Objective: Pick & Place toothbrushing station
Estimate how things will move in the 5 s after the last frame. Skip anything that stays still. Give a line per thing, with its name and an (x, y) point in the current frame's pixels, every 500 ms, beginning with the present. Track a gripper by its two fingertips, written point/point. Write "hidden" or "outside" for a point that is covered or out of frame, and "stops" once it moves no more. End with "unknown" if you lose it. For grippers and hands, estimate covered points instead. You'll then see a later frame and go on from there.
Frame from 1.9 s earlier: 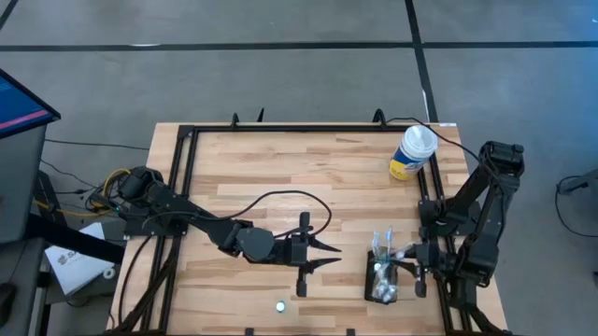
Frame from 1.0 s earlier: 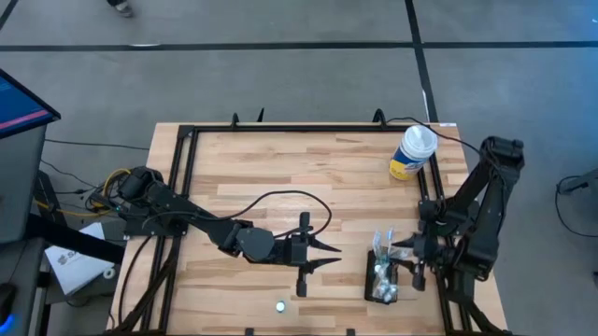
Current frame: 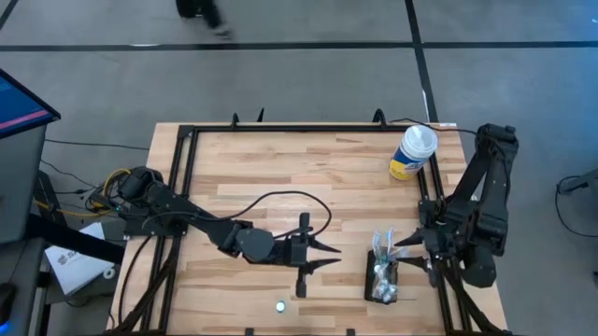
small white-capped bottle: (280, 307) (280, 307) (280, 307) (280, 307) (280, 307) (280, 307) (280, 307) (280, 307) (280, 307) (282, 306) (292, 299)
robot's left gripper: (342, 253)/(342, 259) (335, 275)/(333, 281) (312, 297)/(311, 302) (291, 307)/(290, 313) (284, 301)/(282, 309) (281, 294)/(279, 311) (280, 295)/(278, 313) (283, 298)/(280, 315) (286, 298)/(283, 315) (289, 298)/(286, 316) (287, 307)/(285, 315)
robot's right gripper: (396, 258)/(395, 245) (398, 256)/(395, 243) (397, 256)/(394, 242) (392, 250)/(390, 237) stops

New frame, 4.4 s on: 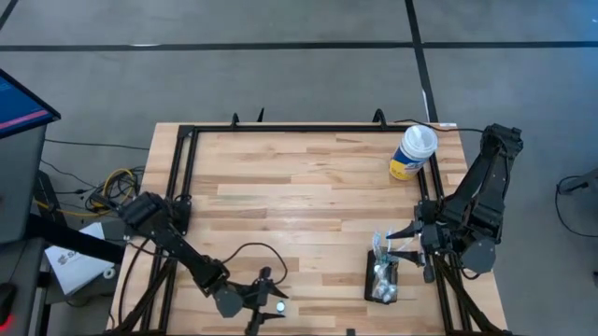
small white-capped bottle: (280, 307) (290, 300) (300, 293) (310, 287) (330, 270) (347, 263) (359, 265) (368, 268) (380, 273) (382, 270) (383, 269)
robot's left gripper: (288, 298)/(285, 316) (288, 304)/(285, 314) (290, 305)/(289, 311) (317, 283)/(315, 290) (337, 263)/(336, 269) (349, 252)/(348, 258) (370, 260)/(369, 267) (375, 261)/(374, 268) (388, 268)/(387, 275) (390, 264)/(389, 270) (391, 263)/(391, 269)

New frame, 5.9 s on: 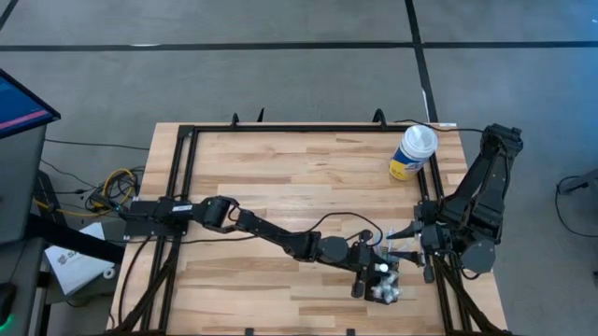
robot's left gripper: (391, 267)/(390, 274) (390, 272)/(389, 279) (389, 268)/(388, 275) (388, 265)/(386, 271) (386, 261)/(385, 267) (387, 261)/(385, 270) (391, 265)/(388, 274) (395, 271)/(392, 281) (368, 265)/(365, 275) (303, 218)/(302, 228) (261, 183)/(263, 192)
robot's right gripper: (388, 252)/(387, 239) (388, 252)/(387, 239) (392, 260)/(389, 247) (402, 267)/(398, 254) (396, 260)/(393, 247) (395, 260)/(392, 247) (395, 261)/(392, 248) (394, 261)/(391, 248) (390, 243)/(390, 230) (400, 206)/(401, 197) (397, 188)/(399, 182)

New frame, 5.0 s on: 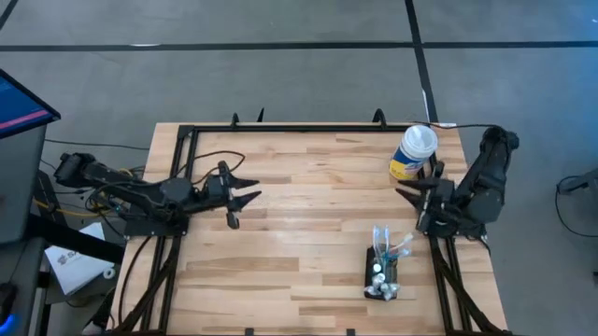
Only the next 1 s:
robot's right gripper: (397, 188)/(399, 182) (391, 178)/(392, 173) (379, 178)/(380, 174)

